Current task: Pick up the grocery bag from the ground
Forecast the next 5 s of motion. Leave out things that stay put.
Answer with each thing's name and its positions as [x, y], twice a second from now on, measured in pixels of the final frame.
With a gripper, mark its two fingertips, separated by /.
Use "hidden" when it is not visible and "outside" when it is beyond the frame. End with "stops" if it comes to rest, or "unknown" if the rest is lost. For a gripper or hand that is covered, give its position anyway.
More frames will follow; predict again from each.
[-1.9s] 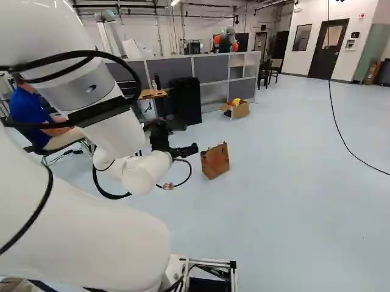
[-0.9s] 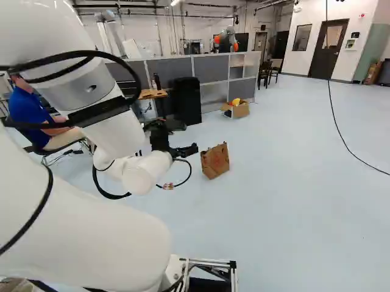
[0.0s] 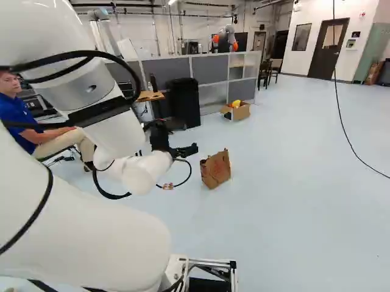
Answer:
brown paper grocery bag: [216, 169] [216, 181] [199, 193] [195, 209] [192, 225] stops
robot's right gripper: [169, 144]/[196, 145] [169, 144]/[196, 145] [169, 144]/[196, 145] [169, 144]/[196, 145] [169, 144]/[196, 145] [171, 140]/[196, 141] [173, 147]/[197, 148] [174, 162]/[198, 163] [178, 167]/[201, 169] [179, 172]/[202, 173] [181, 176]/[203, 178]

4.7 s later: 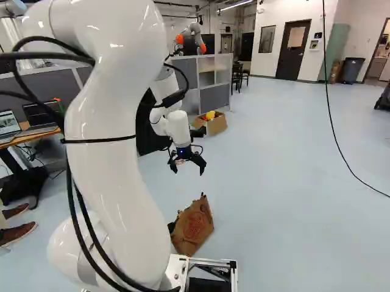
brown paper grocery bag: [192, 227] [192, 227] [192, 227] [192, 227] [192, 227] [192, 227] [192, 227] [192, 227] [192, 226] [191, 223] [191, 216]
robot's right gripper: [179, 173]/[202, 175] [181, 180]/[204, 182] [183, 186]/[203, 192] [185, 193]/[203, 201] [187, 200]/[203, 208] [187, 206]/[203, 215] [188, 209]/[203, 218] [191, 213]/[200, 218] [195, 215]/[196, 215] [194, 210]/[195, 210] [194, 203]/[195, 203]

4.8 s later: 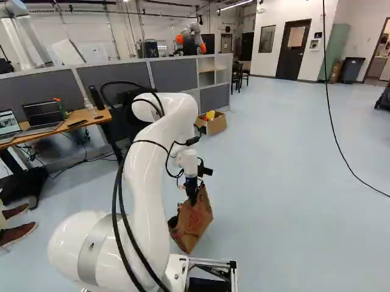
brown paper grocery bag: [191, 220] [191, 209] [190, 205] [189, 200] [186, 193] [183, 188] [182, 186] [182, 182] [182, 174] [182, 166] [183, 160]
robot's right gripper: [194, 206]/[195, 206] [195, 197]/[195, 197] [194, 191]/[194, 191] [192, 186]/[193, 186] [191, 180]/[191, 180] [190, 175]/[190, 175] [189, 174]/[190, 174] [189, 171]/[190, 171] [188, 166]/[189, 166] [187, 159]/[188, 159] [185, 152]/[186, 152]

